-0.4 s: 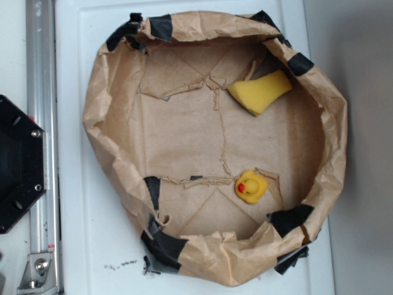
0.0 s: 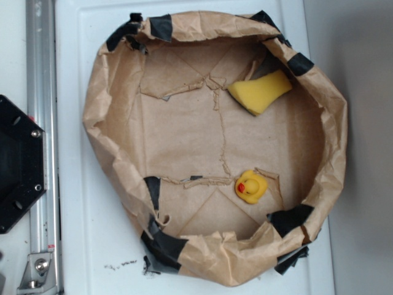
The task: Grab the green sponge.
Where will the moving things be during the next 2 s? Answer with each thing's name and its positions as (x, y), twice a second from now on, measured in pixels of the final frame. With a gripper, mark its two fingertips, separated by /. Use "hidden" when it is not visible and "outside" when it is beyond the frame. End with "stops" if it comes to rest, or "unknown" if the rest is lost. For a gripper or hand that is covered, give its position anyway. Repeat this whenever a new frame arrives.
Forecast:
black robot gripper: outside (158, 73)/(161, 128) (233, 65)/(241, 117) (245, 68)/(255, 116) (256, 71)/(269, 115)

